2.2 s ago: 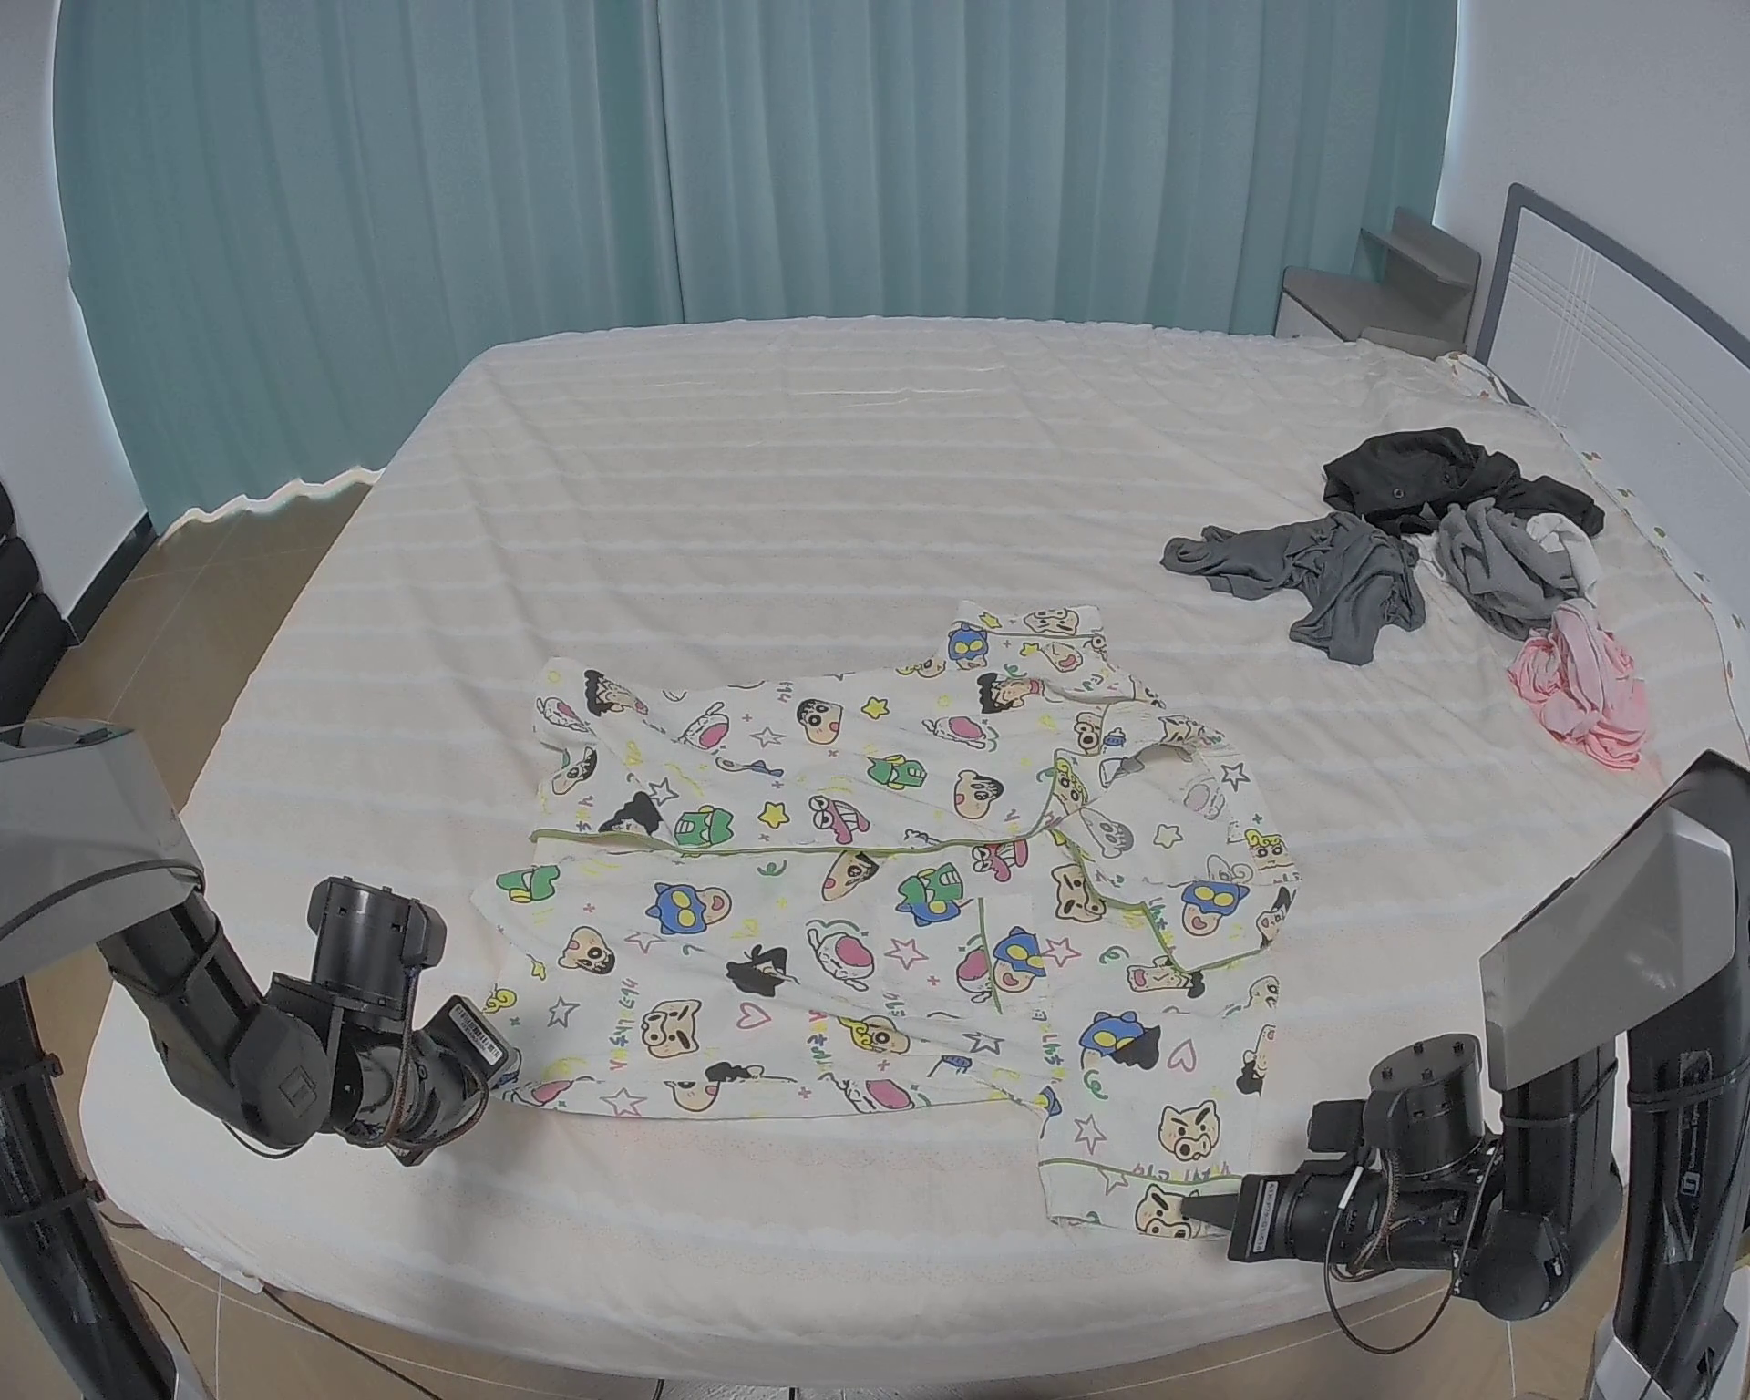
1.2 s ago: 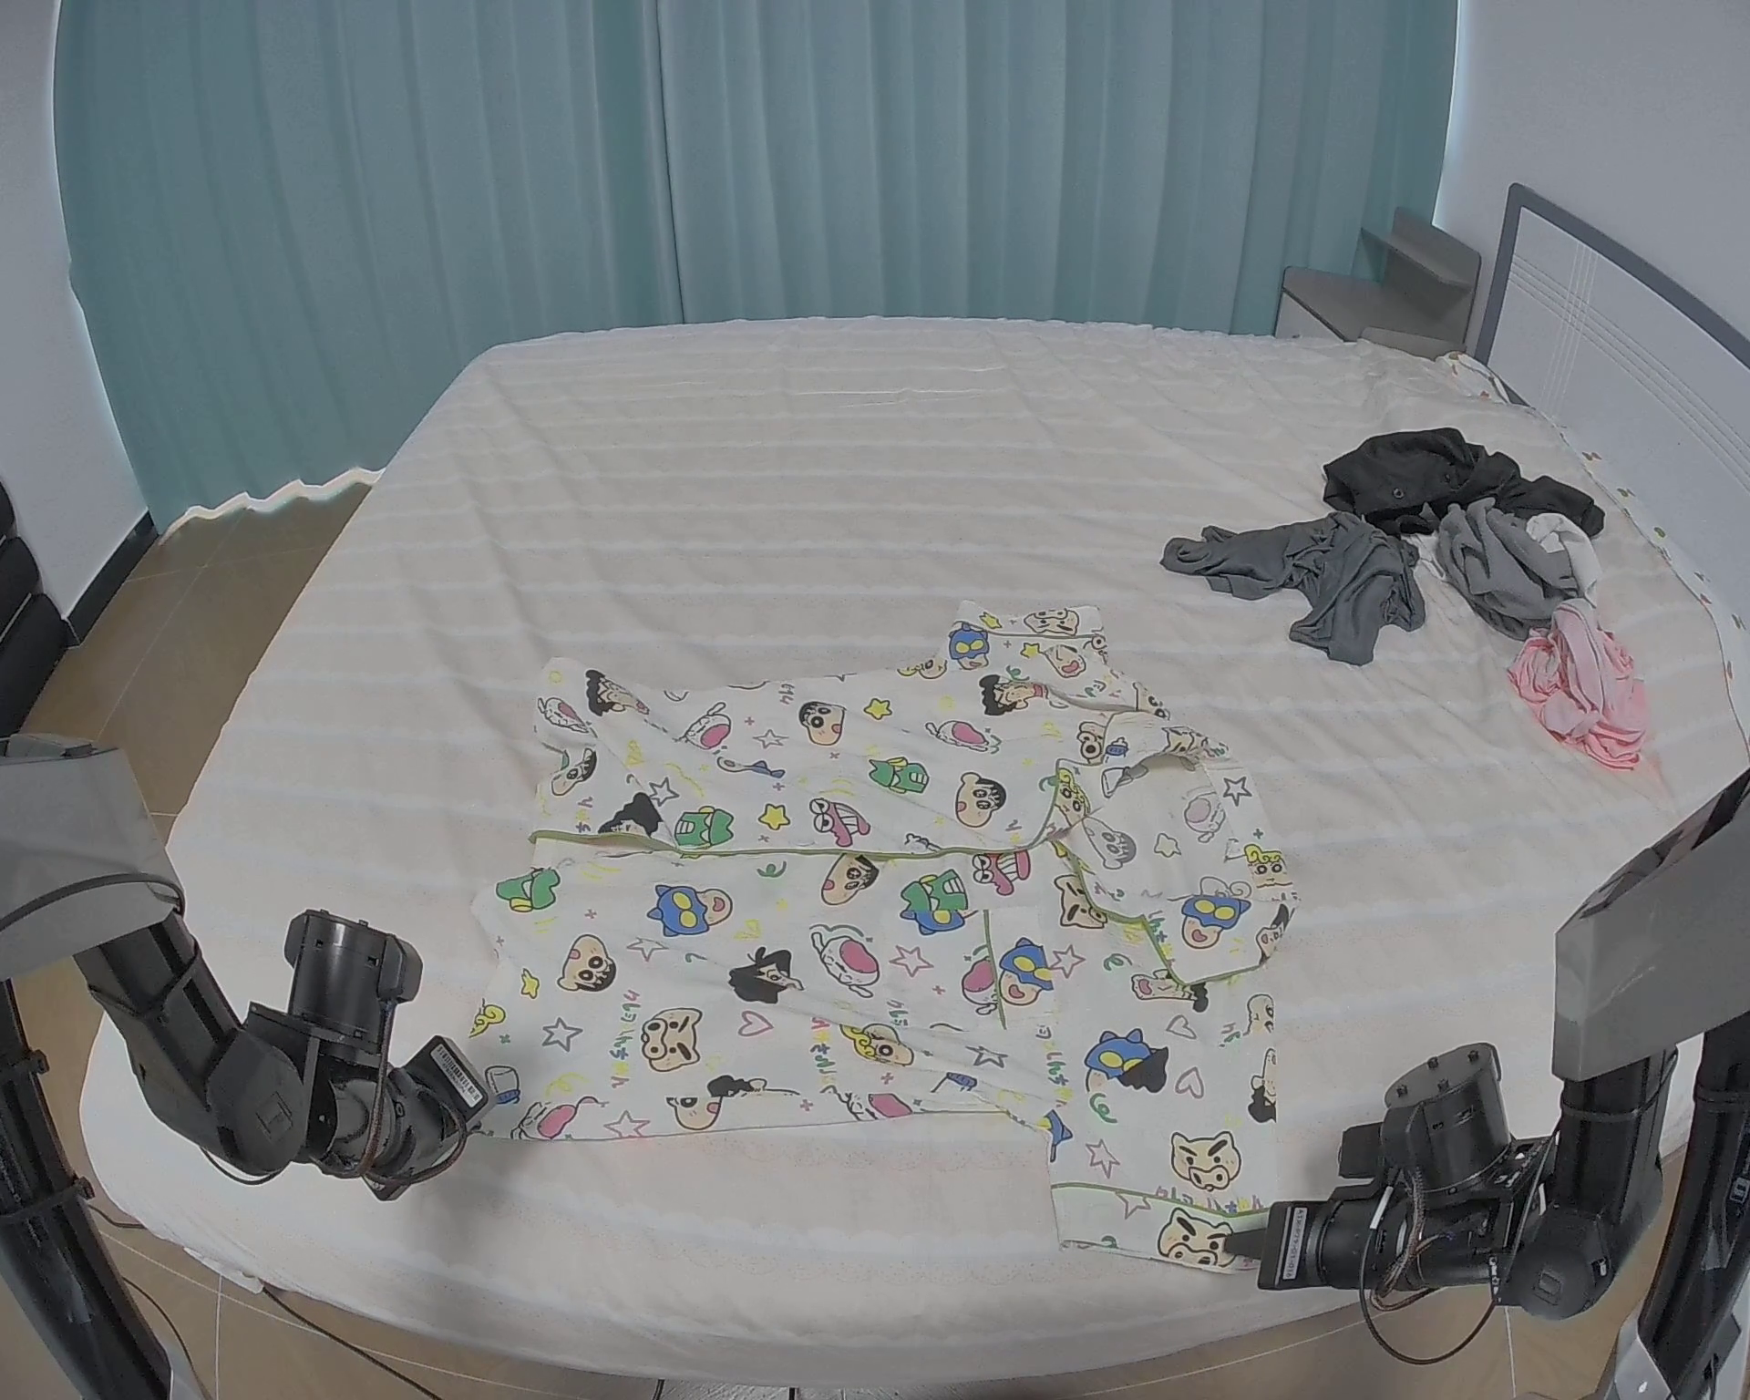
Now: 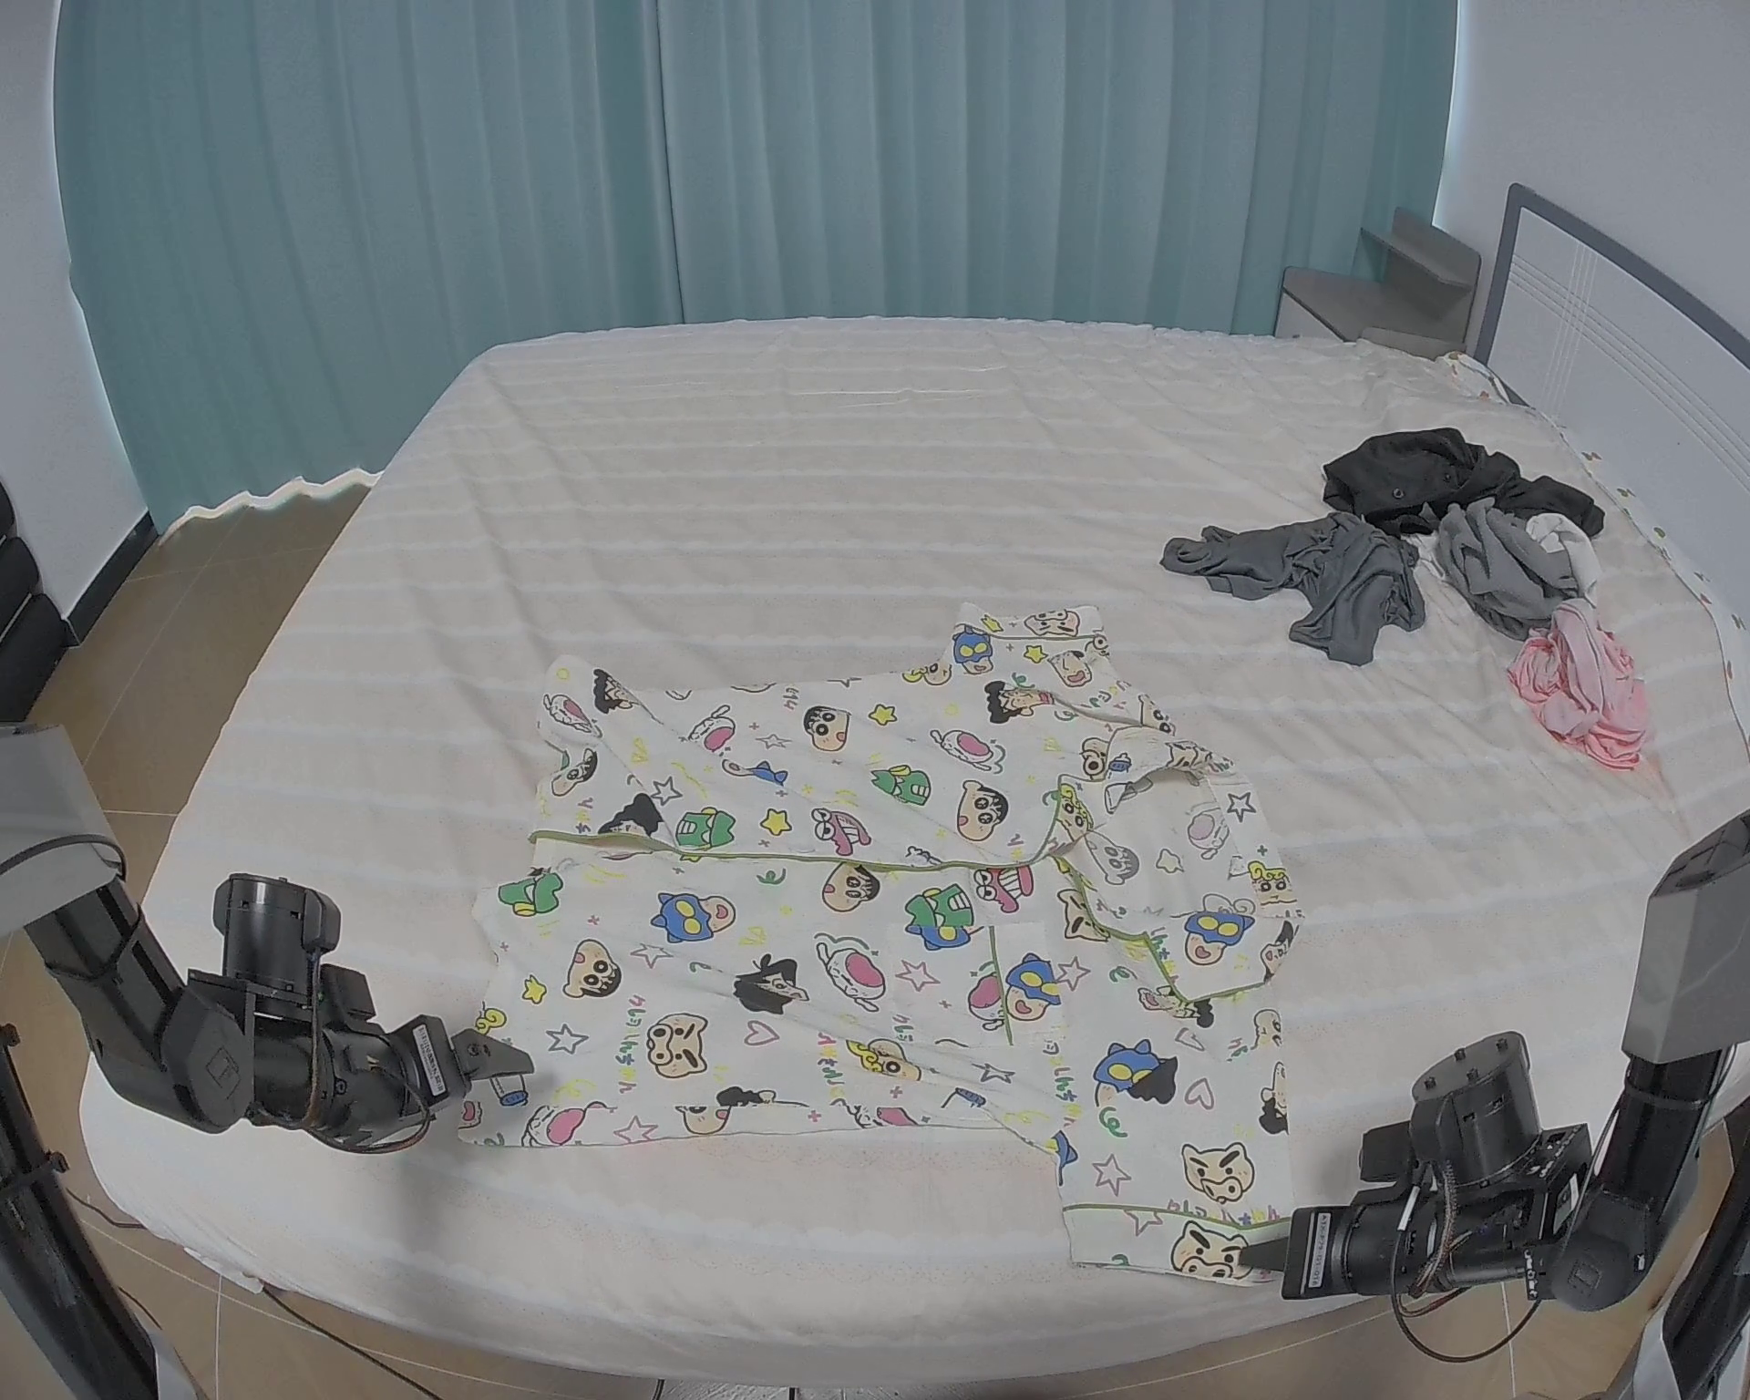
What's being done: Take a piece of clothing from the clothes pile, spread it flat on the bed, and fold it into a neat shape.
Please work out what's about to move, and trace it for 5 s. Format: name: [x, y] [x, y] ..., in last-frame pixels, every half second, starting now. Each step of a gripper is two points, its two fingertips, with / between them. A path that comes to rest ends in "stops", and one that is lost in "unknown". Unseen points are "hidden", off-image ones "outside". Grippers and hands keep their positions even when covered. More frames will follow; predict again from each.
white cartoon-print pajama shirt: [913, 924] [916, 924] [916, 927] [907, 959] [894, 1005] [891, 993] [891, 965] [890, 941] [885, 927] stops
robot's left gripper: [428, 1108]/[519, 1060] [473, 1092]/[566, 1053] [543, 1102]/[548, 1101] [506, 1136]/[511, 1134] [471, 1201]/[476, 1200] [453, 1236]/[458, 1235] [449, 1137]/[454, 1134] [461, 1011]/[465, 1007] [503, 951]/[507, 946] [484, 983]/[544, 901] [466, 989]/[540, 890]
robot's right gripper: [1244, 1245]/[1248, 1245] [1241, 1243]/[1245, 1243] [1240, 1241]/[1245, 1240] [1252, 1294]/[1256, 1293] [1253, 1334]/[1258, 1333] [1256, 1349]/[1260, 1347] [1267, 1214]/[1271, 1214] [1277, 1039]/[1280, 1040] [1271, 963]/[1275, 964] [1276, 953]/[1279, 955] [1282, 916]/[1285, 918]

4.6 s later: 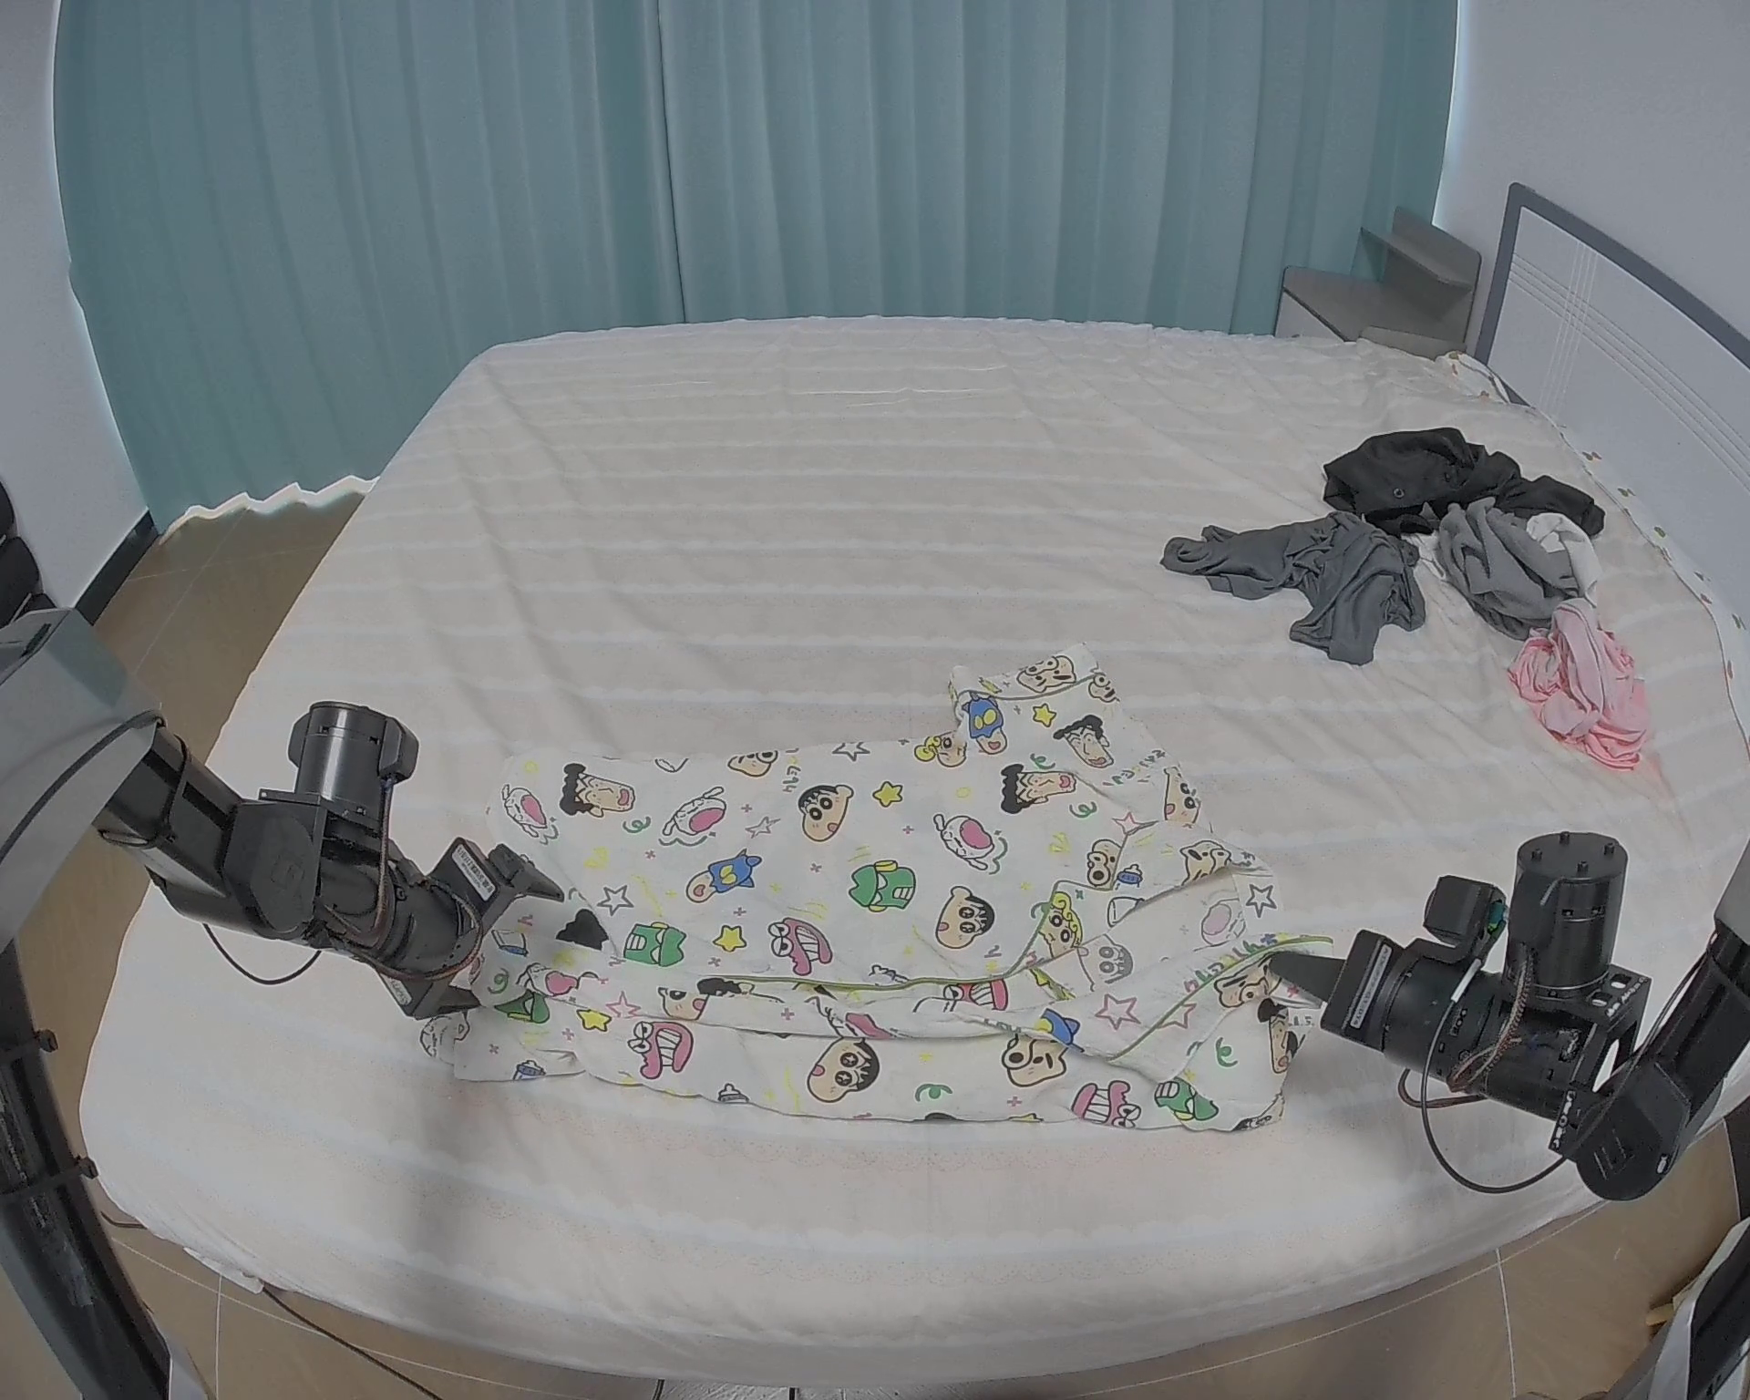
robot's left gripper: [476, 990]/[549, 891] [467, 998]/[541, 901] [457, 992]/[519, 887] [436, 1021]/[476, 898] [439, 1057]/[466, 934] [448, 1098]/[459, 972] stops
robot's right gripper: [1276, 946]/[1279, 948] [1281, 910]/[1284, 911] [1269, 893]/[1272, 895] [1233, 863]/[1240, 867] [1196, 871]/[1257, 943] [1135, 942]/[1198, 1018] [1120, 945]/[1179, 1025] [1115, 931]/[1164, 1011] [1147, 961]/[1149, 965] [1164, 941]/[1166, 945] [1168, 920]/[1171, 923]

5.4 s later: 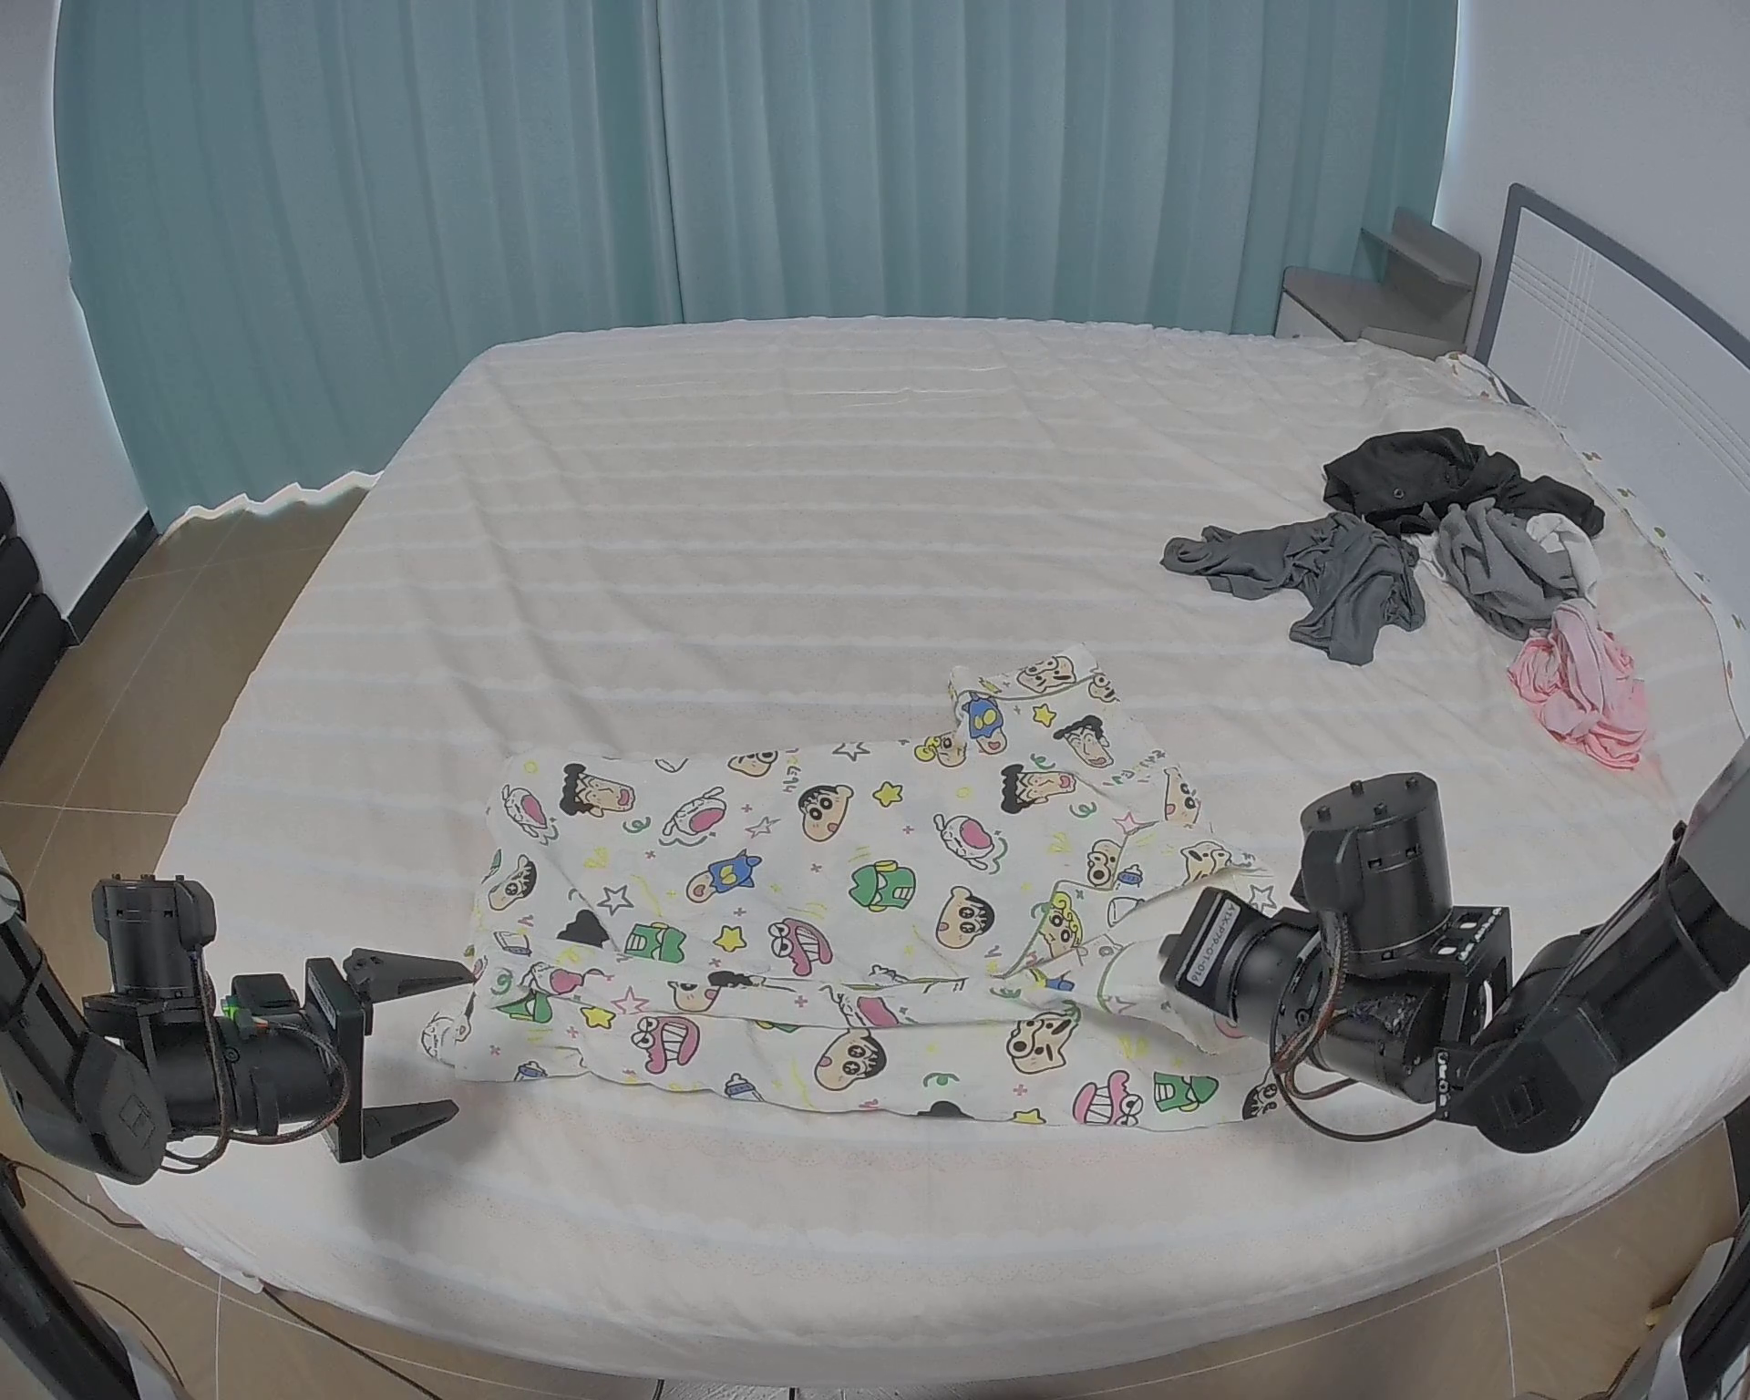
robot's right gripper: [1167, 927]/[1172, 931] [1164, 970]/[1170, 973] [1141, 991]/[1147, 993] [1059, 1018]/[1164, 1074] [1158, 971]/[1261, 1039] [1189, 986]/[1284, 1026] [1201, 1008]/[1255, 1029] [1239, 1019]/[1244, 1021] [1193, 982]/[1289, 1020] [1219, 1001]/[1241, 1009] [1237, 998]/[1241, 1000]

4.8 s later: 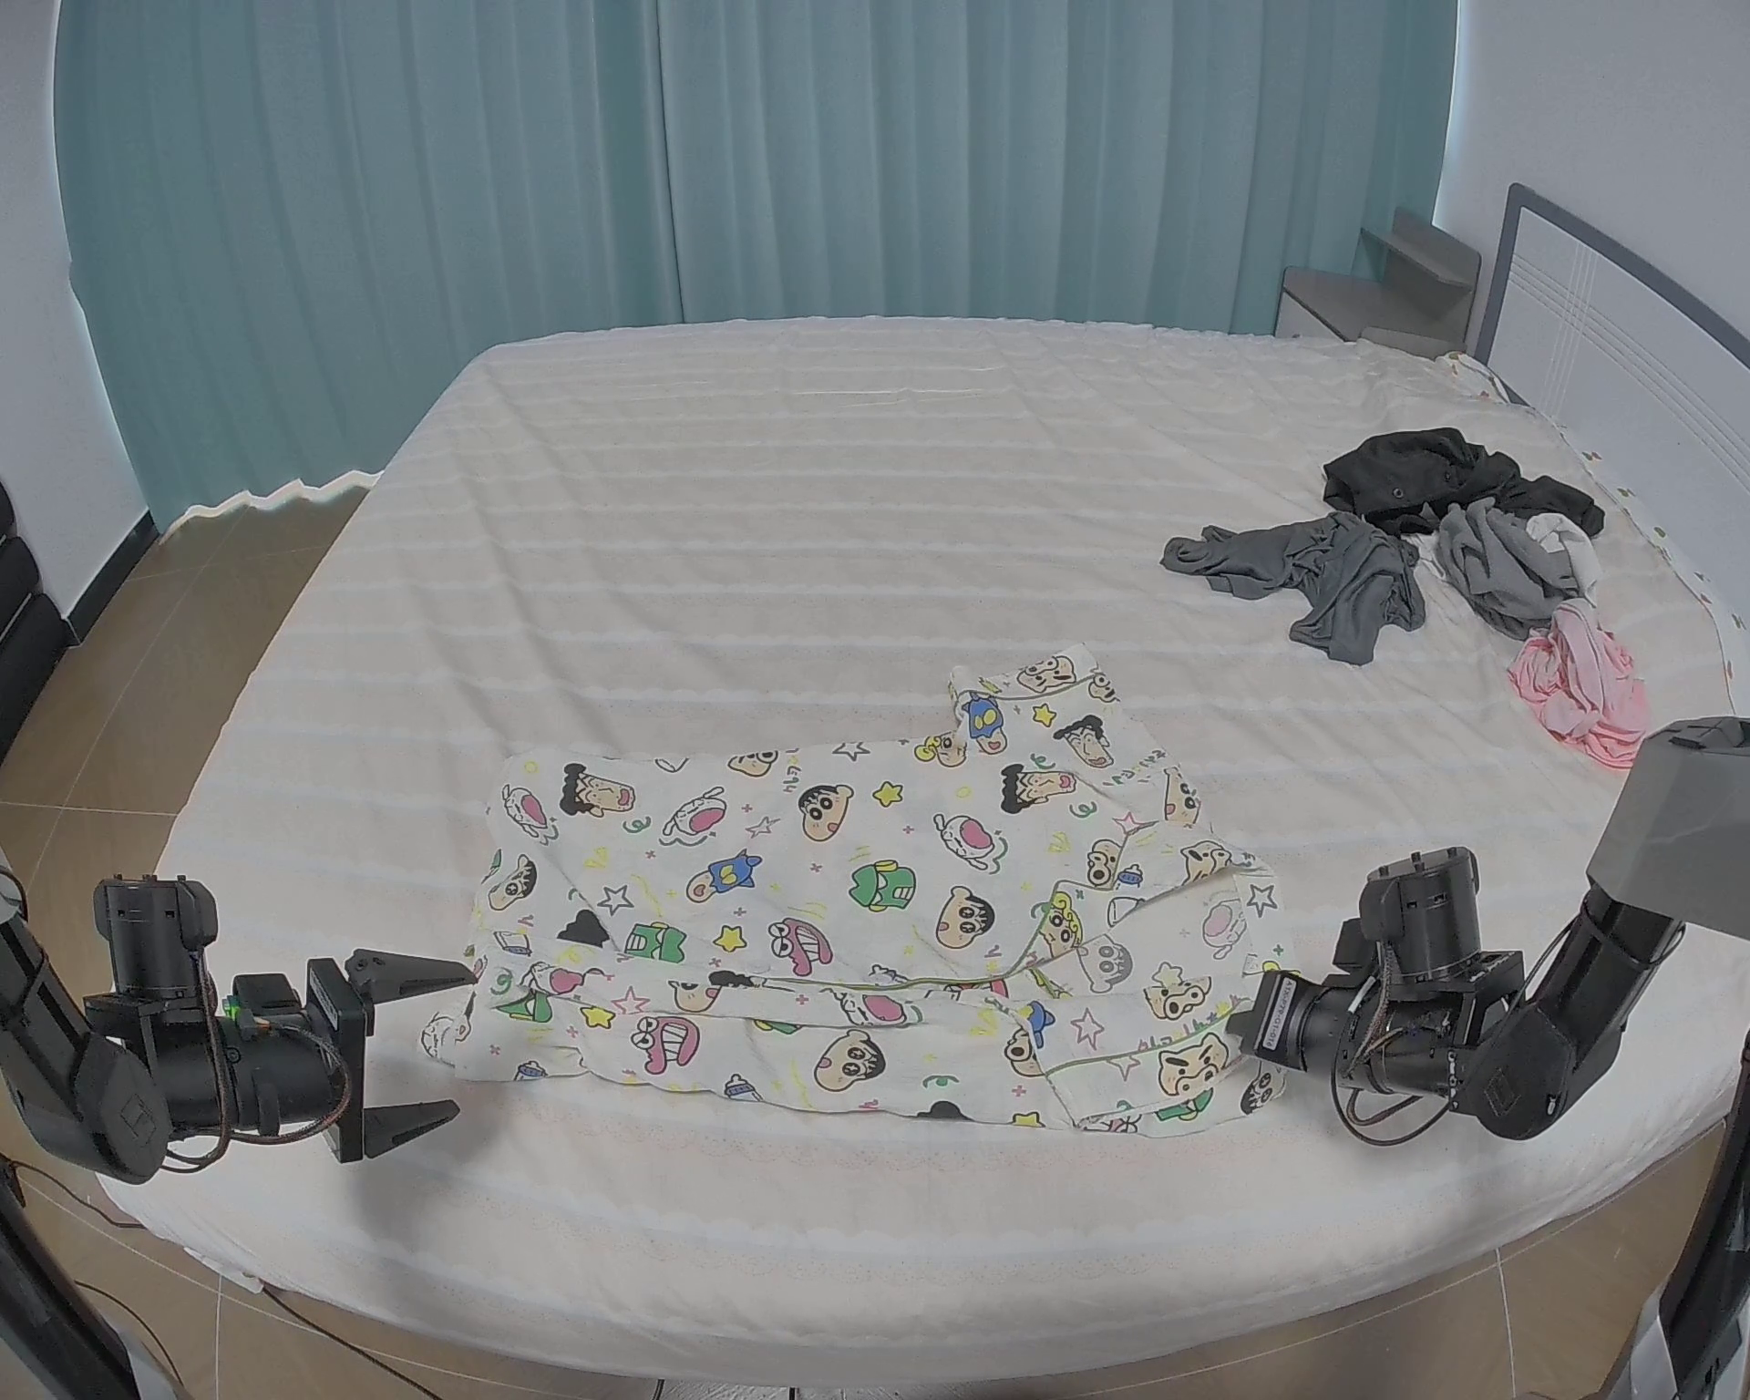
robot's right gripper: [1229, 1009]/[1234, 1011] [1235, 1005]/[1240, 1007] [1190, 1007]/[1273, 1030] [1174, 973]/[1276, 1007] [1208, 1001]/[1232, 1008] [1227, 1022]/[1232, 1024] [1251, 1074]/[1255, 1075] [1208, 1053]/[1287, 1075] [1096, 972]/[1205, 1001] [909, 968]/[1030, 1013] [850, 988]/[968, 1030]

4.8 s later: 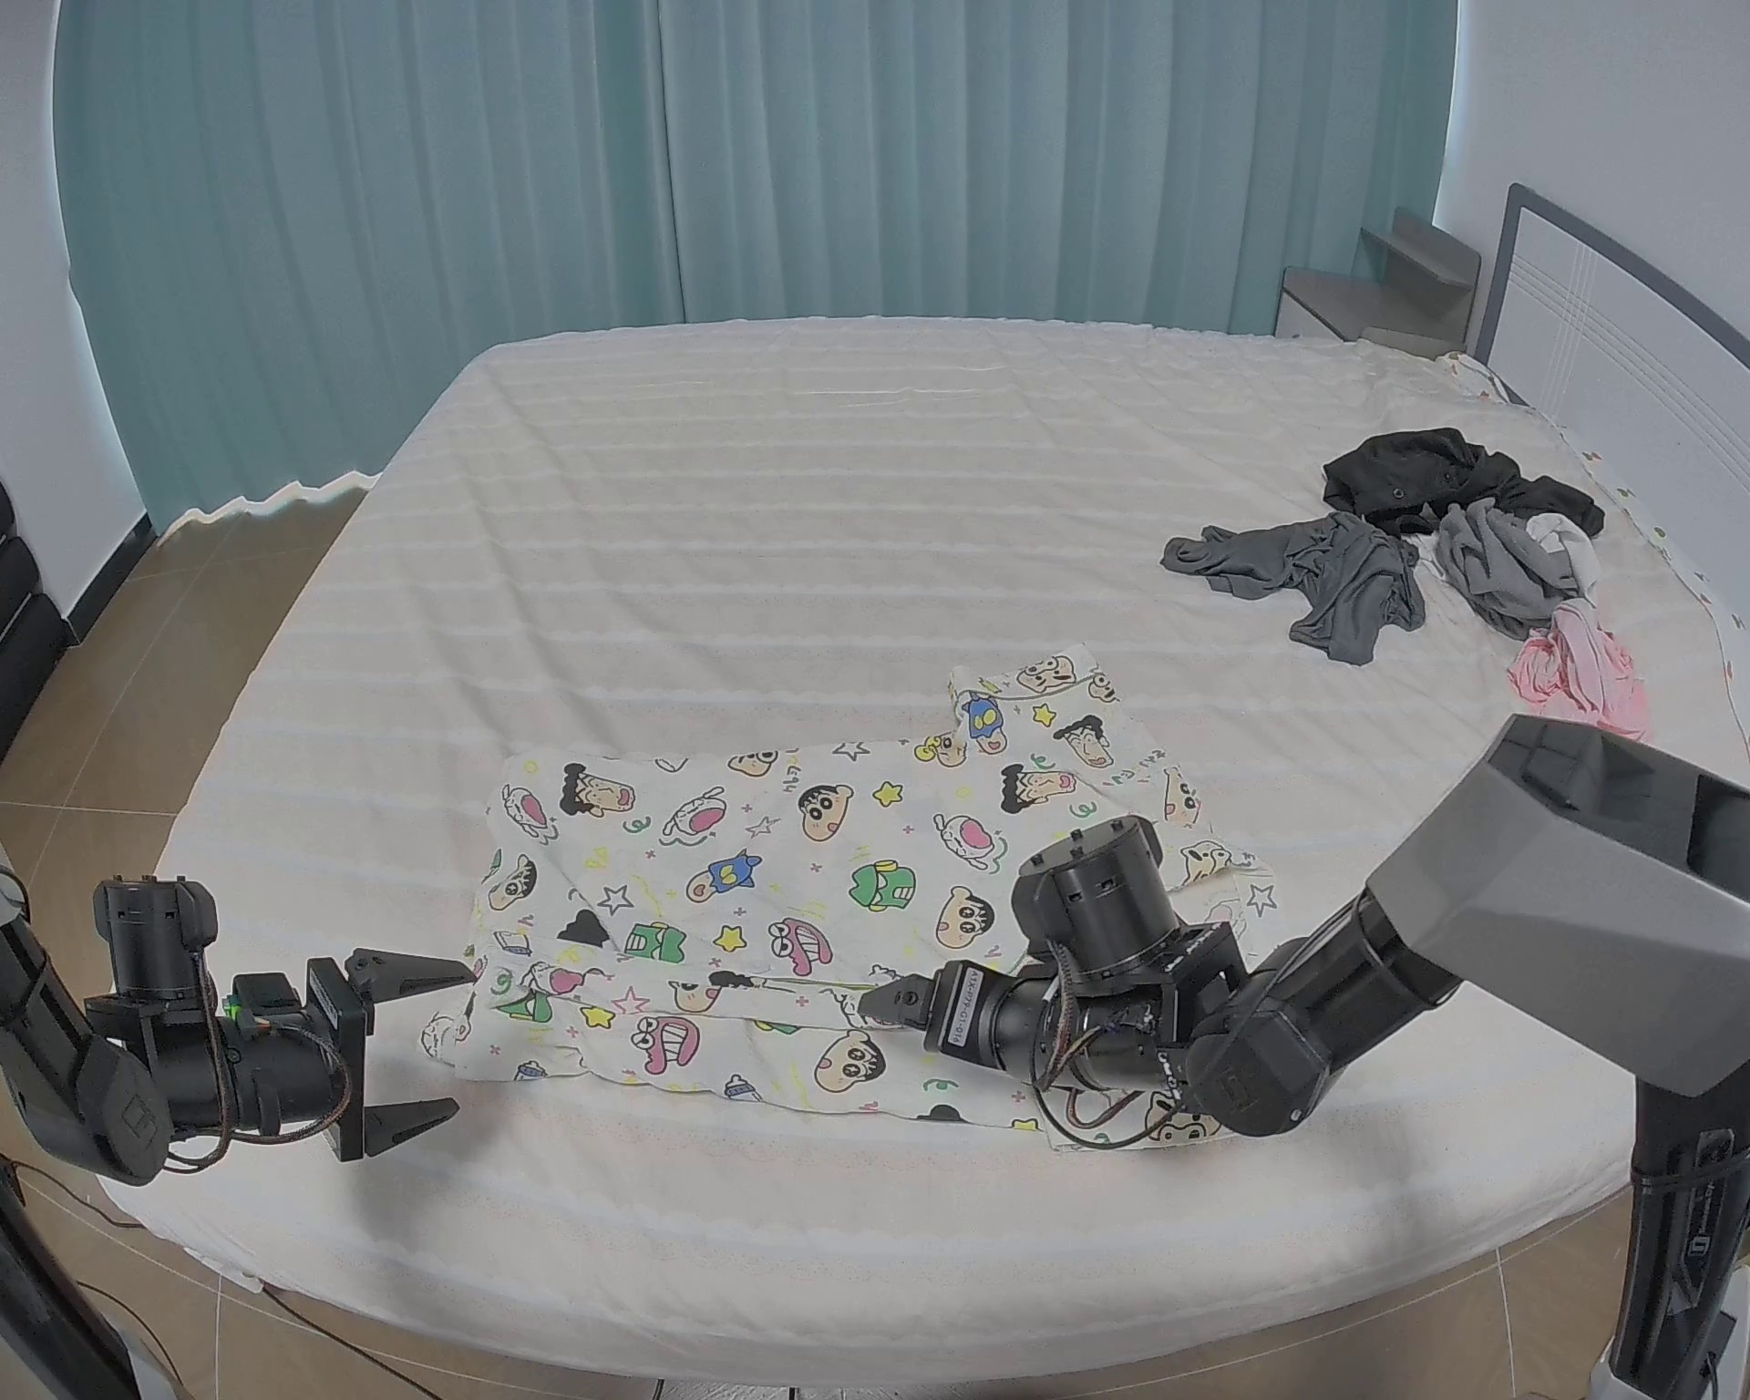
robot's left gripper: [448, 1098]/[459, 973] [448, 1098]/[460, 973] [448, 1098]/[460, 973] [447, 1097]/[459, 972] [429, 1043]/[457, 922] [505, 1034]/[567, 922] [516, 996]/[578, 899] [531, 927]/[534, 922] [536, 849]/[540, 845] [501, 857]/[534, 825] [446, 888]/[527, 813]
robot's right gripper: [864, 989]/[984, 1032] [847, 957]/[964, 1001] [861, 900]/[977, 946] [856, 937]/[977, 974] [861, 956]/[989, 992] [1074, 942]/[1177, 998] [1202, 916]/[1278, 974] [1206, 929]/[1282, 984] [1206, 939]/[1283, 992] [1197, 961]/[1277, 1011] [1196, 968]/[1277, 1018]

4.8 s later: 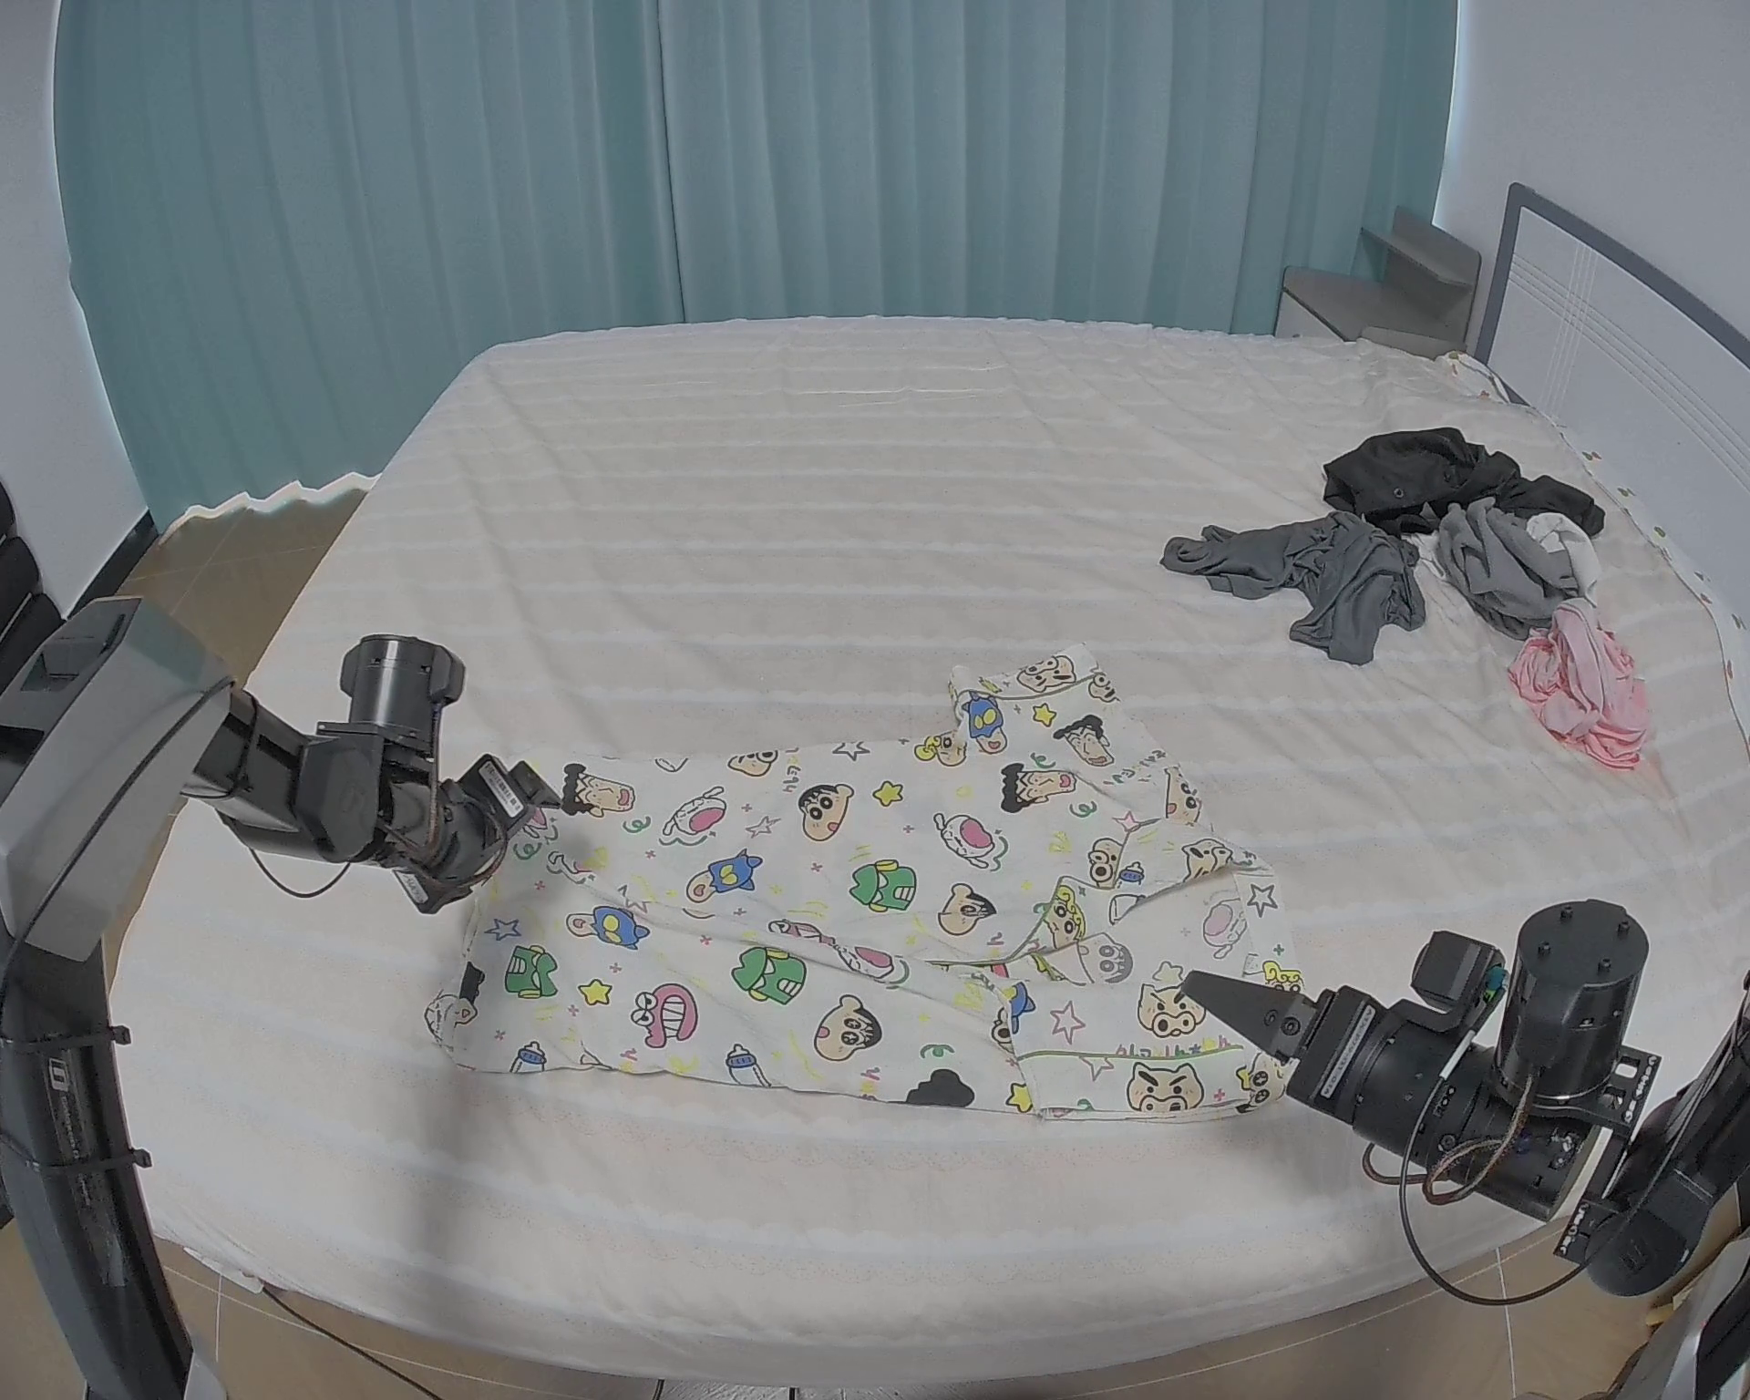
robot's left gripper: [463, 881]/[544, 799] [430, 914]/[512, 871] [445, 902]/[525, 875] [480, 935]/[551, 911] [498, 937]/[502, 936] [476, 966]/[479, 964] [459, 1005]/[463, 1004] [448, 1035]/[451, 1034] [450, 1047]/[453, 1046] [424, 1058]/[486, 1041] [385, 998]/[465, 969]
robot's right gripper: [1197, 965]/[1277, 1015] [1197, 973]/[1277, 1023] [1193, 986]/[1274, 1033] [1189, 997]/[1271, 1041] [1187, 997]/[1270, 1042] [1188, 999]/[1271, 1043] [1188, 1002]/[1271, 1046] [1188, 1004]/[1270, 1048] [1200, 944]/[1285, 966] [1147, 954]/[1233, 974] [1131, 974]/[1213, 992]

